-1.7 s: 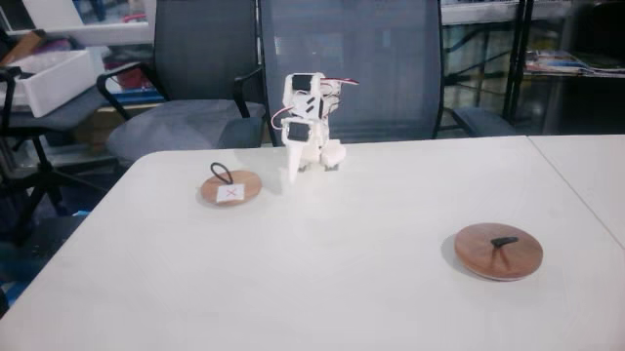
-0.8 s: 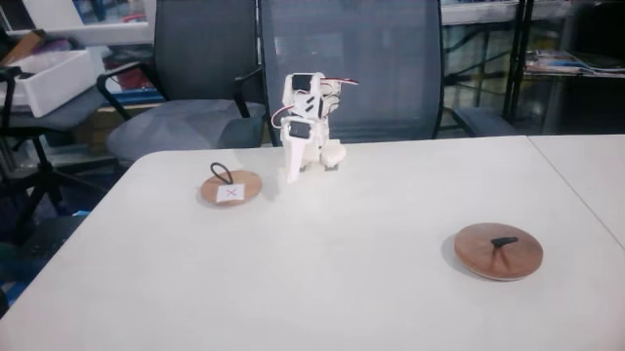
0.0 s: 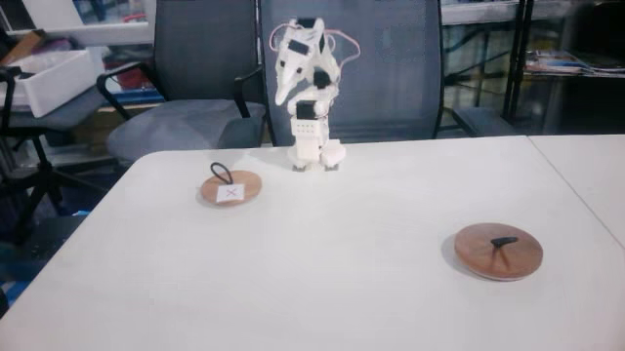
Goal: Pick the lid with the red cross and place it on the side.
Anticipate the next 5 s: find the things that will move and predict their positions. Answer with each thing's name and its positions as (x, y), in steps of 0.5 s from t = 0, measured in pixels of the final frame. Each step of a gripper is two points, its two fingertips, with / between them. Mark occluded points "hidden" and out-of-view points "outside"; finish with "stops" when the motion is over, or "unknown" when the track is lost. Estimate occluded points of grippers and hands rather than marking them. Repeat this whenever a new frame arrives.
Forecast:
white robot gripper: (277, 103)/(281, 102) (266, 86)/(273, 93) (254, 69)/(266, 83) (229, 95)/(245, 102) (204, 120)/(225, 121) (199, 131)/(220, 131) (198, 145)/(220, 144) (201, 149)/(223, 147) (199, 154)/(221, 150) (184, 160)/(203, 153) (193, 153)/(209, 144)

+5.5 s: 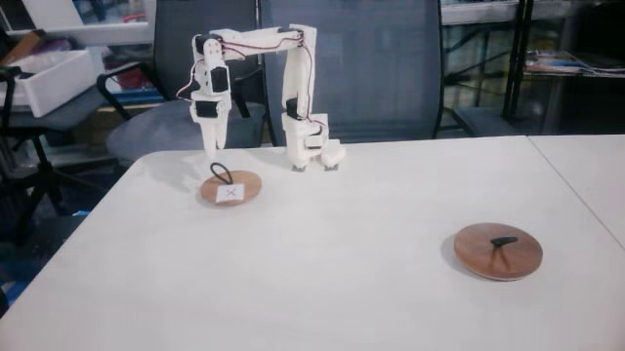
white robot gripper: (212, 159)/(221, 149) (216, 162)/(224, 151) (220, 165)/(227, 153) (216, 167)/(224, 155) (214, 171)/(222, 159) (215, 175)/(224, 163) (214, 175)/(223, 163) (217, 176)/(225, 164) (222, 178)/(228, 166) (226, 180)/(229, 168) (227, 180)/(229, 168)

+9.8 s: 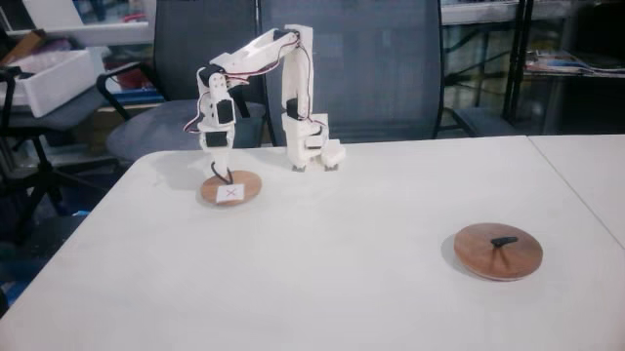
wooden lid with red cross: (231, 187) (231, 187) (231, 187) (231, 187) (231, 187) (230, 181) (238, 155) (299, 143) (360, 131) (419, 95) (424, 98)
white robot gripper: (223, 177)/(225, 174) (223, 177)/(225, 174) (223, 176)/(225, 174) (223, 176)/(225, 174) (223, 177)/(225, 174) (224, 171)/(226, 169) (236, 134)/(237, 132) (297, 118)/(295, 116) (358, 101)/(353, 101) (423, 69)/(417, 71) (428, 68)/(422, 70)

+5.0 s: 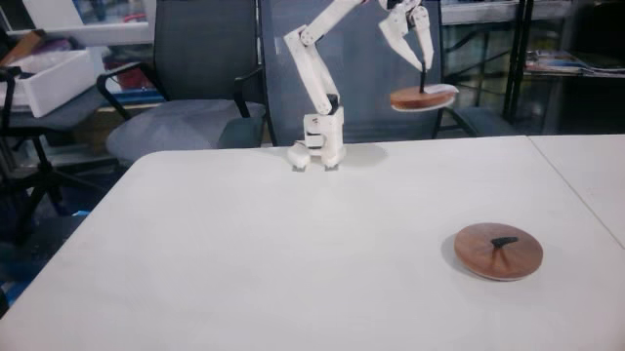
wooden lid with red cross: (424, 98) (444, 117) (447, 139) (435, 171) stops
white robot gripper: (428, 68)/(422, 70) (448, 86)/(442, 88) (452, 110)/(445, 111) (443, 142)/(435, 143) (438, 159)/(430, 159) (440, 140)/(433, 141) (439, 140)/(432, 141) (436, 148)/(429, 149) (434, 155)/(427, 156) (434, 155)/(427, 156) (449, 148)/(427, 157)

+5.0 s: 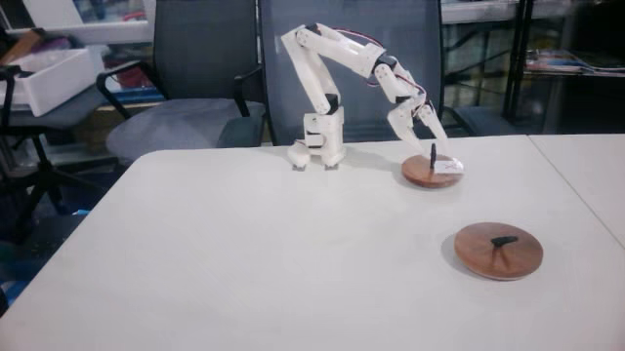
white robot gripper: (449, 148)/(427, 157) (452, 140)/(427, 157) (440, 151)/(416, 160) (419, 133)/(396, 140) (359, 128)/(352, 131) (321, 123)/(318, 123) (318, 163)/(316, 160) (317, 178)/(315, 175) stops

